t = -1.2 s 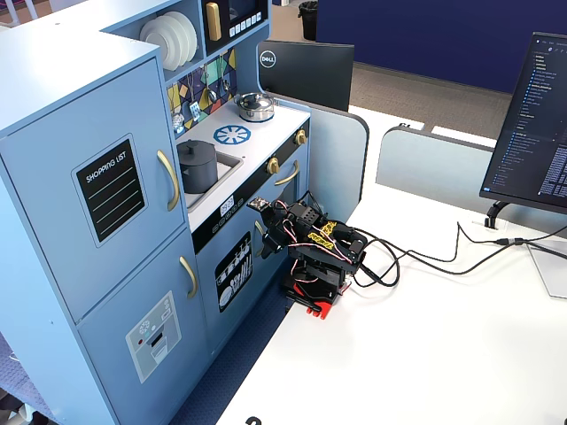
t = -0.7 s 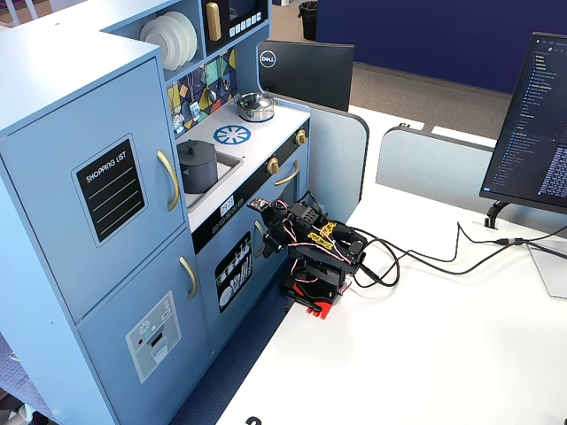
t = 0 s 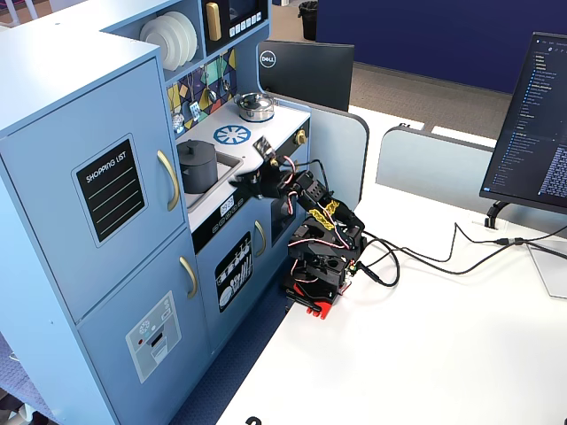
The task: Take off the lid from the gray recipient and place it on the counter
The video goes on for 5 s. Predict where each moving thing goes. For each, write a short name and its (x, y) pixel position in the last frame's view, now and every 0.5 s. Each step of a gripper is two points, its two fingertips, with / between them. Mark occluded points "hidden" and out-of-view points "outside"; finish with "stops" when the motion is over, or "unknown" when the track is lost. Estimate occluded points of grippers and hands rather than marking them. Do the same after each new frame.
gray pot lid: (194, 152) (194, 152) (194, 152) (194, 152) (194, 149) (200, 138) (232, 118) (245, 124) (248, 139) (248, 145) (247, 145)
black robot gripper: (229, 182)/(235, 176) (206, 158)/(219, 148) (194, 158)/(208, 148) (183, 156)/(190, 143) (183, 150)/(187, 144) (191, 137)/(195, 132) (226, 116)/(230, 113) (241, 121)/(244, 119) (242, 136)/(246, 134) (240, 143)/(245, 140) (239, 144)/(250, 140)

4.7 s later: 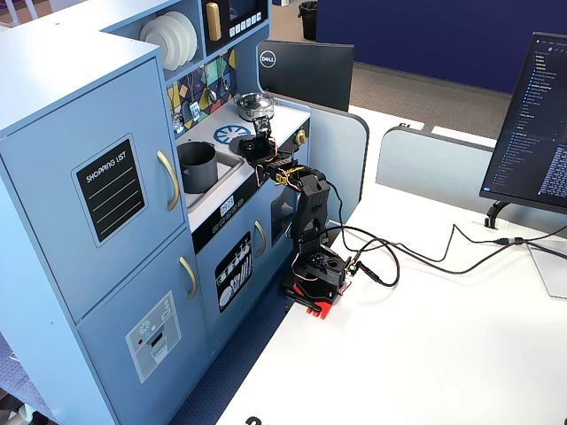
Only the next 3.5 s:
black robot gripper: (239, 144)/(245, 141) (238, 144)/(254, 140) (239, 145)/(256, 140) (241, 146)/(259, 140) (256, 205)/(259, 200) (258, 258)/(257, 254) (264, 263)/(263, 259) (263, 264)/(262, 260)

